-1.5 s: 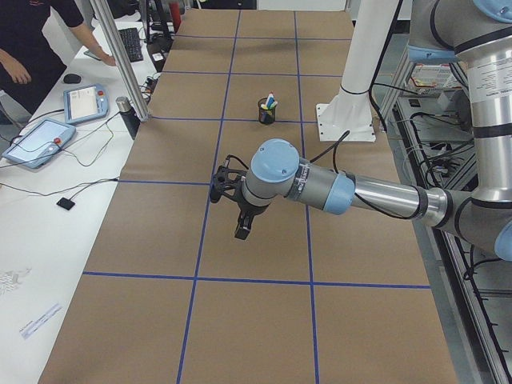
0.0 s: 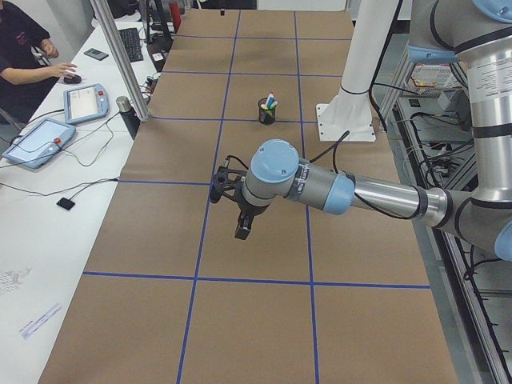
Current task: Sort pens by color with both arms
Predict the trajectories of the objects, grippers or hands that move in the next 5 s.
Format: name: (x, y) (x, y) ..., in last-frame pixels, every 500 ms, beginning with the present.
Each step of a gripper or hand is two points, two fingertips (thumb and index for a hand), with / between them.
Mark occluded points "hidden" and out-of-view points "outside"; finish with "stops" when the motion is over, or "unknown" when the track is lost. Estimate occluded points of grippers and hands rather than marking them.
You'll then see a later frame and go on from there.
hand on the left: (70, 72)/(78, 66) (72, 73)/(78, 73) (74, 75)/(79, 79) stops
hand on the right: (48, 54)/(54, 57) (84, 45)/(91, 46) (120, 37)/(129, 35) (126, 35)/(136, 32) (125, 34)/(135, 31) (123, 35)/(132, 32) stops
robot's left gripper: (238, 232)/(246, 204) (239, 233)/(246, 204) (239, 230)/(246, 202) (239, 228)/(246, 200) (238, 229)/(245, 200) (239, 230)/(246, 201) (239, 230)/(246, 201) (239, 230)/(246, 201) (237, 227)/(244, 198) (236, 224)/(244, 196) (235, 222)/(243, 193)
robot's right gripper: (223, 16)/(223, 11) (219, 25)/(222, 20) (221, 37)/(228, 32) (228, 52)/(236, 47) (232, 62)/(242, 58) (239, 69)/(250, 67) (245, 79)/(257, 76) (250, 80)/(264, 77) (258, 84)/(273, 80) (262, 87)/(277, 83) (265, 90)/(280, 87)

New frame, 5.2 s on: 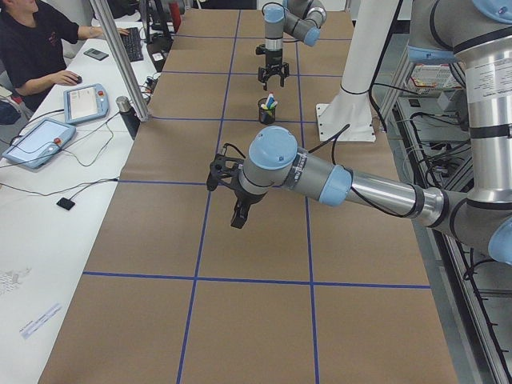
hand on the right: (120, 35)/(130, 33) (120, 35)/(130, 33) (120, 35)/(130, 33) (120, 35)/(130, 33) (120, 35)/(130, 33) (120, 35)/(130, 33) (118, 36)/(127, 33) (115, 37)/(123, 34) (111, 37)/(118, 35) (108, 39)/(116, 37) (106, 41)/(113, 40)
robot's right gripper: (266, 91)/(281, 88) (268, 94)/(282, 91) (270, 96)/(282, 94) (267, 96)/(278, 94) (266, 96)/(278, 95) (267, 98)/(279, 98) (268, 98)/(280, 99) (267, 100)/(279, 100) stops

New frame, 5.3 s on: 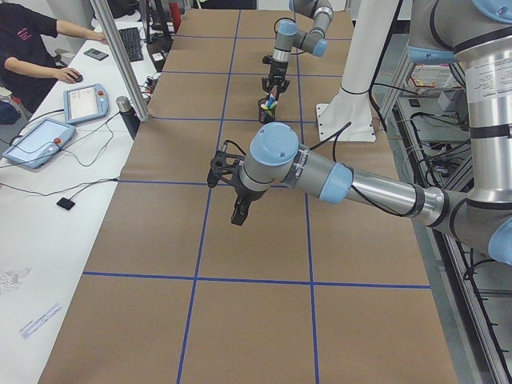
blue marker pen: (268, 107) (268, 107) (268, 107) (268, 107) (268, 107) (268, 106) (269, 98) (266, 87) (255, 74) (244, 61) (232, 58)
robot's right gripper: (267, 101)/(275, 101) (268, 101)/(274, 102) (268, 101)/(273, 101) (269, 101)/(272, 101) (269, 101)/(272, 101) (269, 101)/(272, 101) (270, 95)/(273, 95) (267, 80)/(270, 81) (259, 64)/(262, 64) (250, 49)/(253, 50) (236, 46)/(239, 47)

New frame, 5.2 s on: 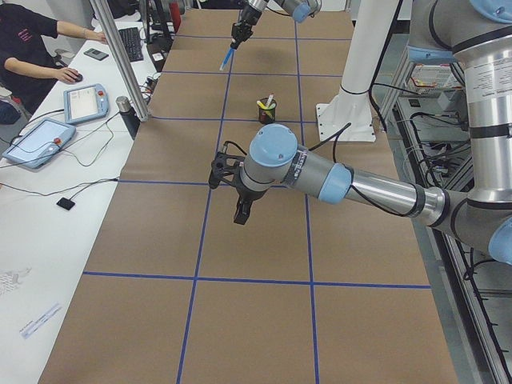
blue marker pen: (227, 58) (224, 70) (221, 81) (222, 88) (226, 93) (230, 99) (234, 105) stops
black smartphone: (96, 54) (96, 54) (97, 54) (62, 44) (35, 35) (28, 31) (21, 27) stops
hand on the left: (74, 71)/(79, 75) (67, 63)/(72, 66) (60, 54)/(64, 58) (47, 46)/(52, 51) (36, 40)/(43, 45) (29, 36)/(37, 40) (23, 32)/(30, 36) (21, 32)/(29, 34) stops
hand on the right: (104, 42)/(112, 42) (96, 48)/(108, 45) (89, 53)/(103, 48) (60, 41)/(70, 46) (39, 31)/(43, 42) (32, 26)/(33, 35) (25, 21)/(22, 28) (24, 19)/(21, 25) stops
robot's left gripper: (237, 217)/(244, 189) (238, 217)/(245, 189) (238, 218)/(245, 190) (238, 219)/(245, 191) (238, 219)/(245, 191) (238, 219)/(245, 191) (234, 210)/(240, 182) (228, 181)/(228, 155) (232, 143)/(226, 120) (244, 109)/(235, 90) (242, 96)/(235, 80)
robot's right gripper: (232, 49)/(234, 50) (224, 63)/(226, 62) (224, 77)/(225, 76) (226, 83)/(227, 81) (229, 88)/(230, 85) (230, 89)/(231, 85) (231, 86)/(233, 76) (231, 73)/(233, 64) (232, 69)/(234, 60) (228, 63)/(230, 55) (228, 59)/(229, 51)

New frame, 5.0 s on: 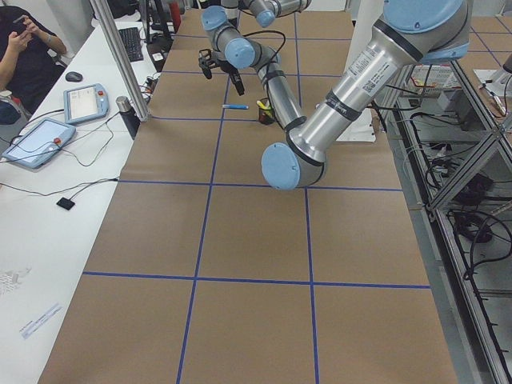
hand on the right: (26, 18)/(22, 23) (26, 18)/(22, 23) (26, 19)/(21, 23) (25, 19)/(21, 24) (24, 17)/(18, 21) (23, 12)/(15, 15) (27, 11)/(25, 17) (19, 14)/(11, 20) (14, 16)/(2, 22) stops
robot's left gripper: (241, 95)/(235, 79) (242, 90)/(237, 76) (253, 95)/(249, 82) (265, 96)/(260, 84) (268, 96)/(261, 86) (267, 100)/(259, 90) (273, 99)/(265, 90) (274, 100)/(267, 92) stops

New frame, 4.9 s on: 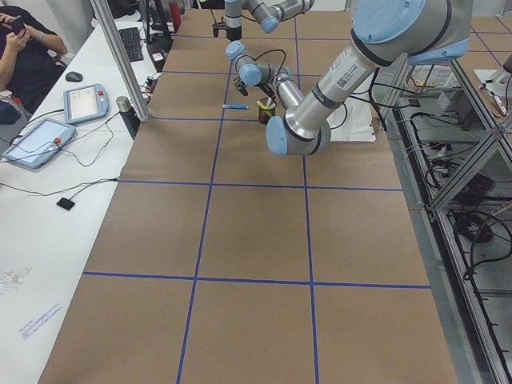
white marker with red cap: (267, 109) (267, 109) (267, 109) (269, 105) (272, 101) (274, 96) (262, 92) (247, 88) (232, 85) (225, 92) (218, 99)
hand on the right: (15, 18)/(2, 23) (15, 18)/(3, 23) (14, 18)/(3, 22) (13, 18)/(3, 24) (11, 20)/(4, 26) (9, 21)/(4, 28) (12, 18)/(6, 23) (15, 15)/(9, 17) (18, 12)/(11, 11) stops
robot's left gripper: (274, 99)/(269, 94) (275, 99)/(270, 95) (275, 100)/(271, 96) (275, 100)/(272, 97) (276, 97)/(274, 95) (281, 90)/(279, 88) (283, 75)/(282, 73) (265, 71)/(264, 68) (244, 80)/(244, 76) (225, 93)/(225, 89) (222, 99)/(222, 96)

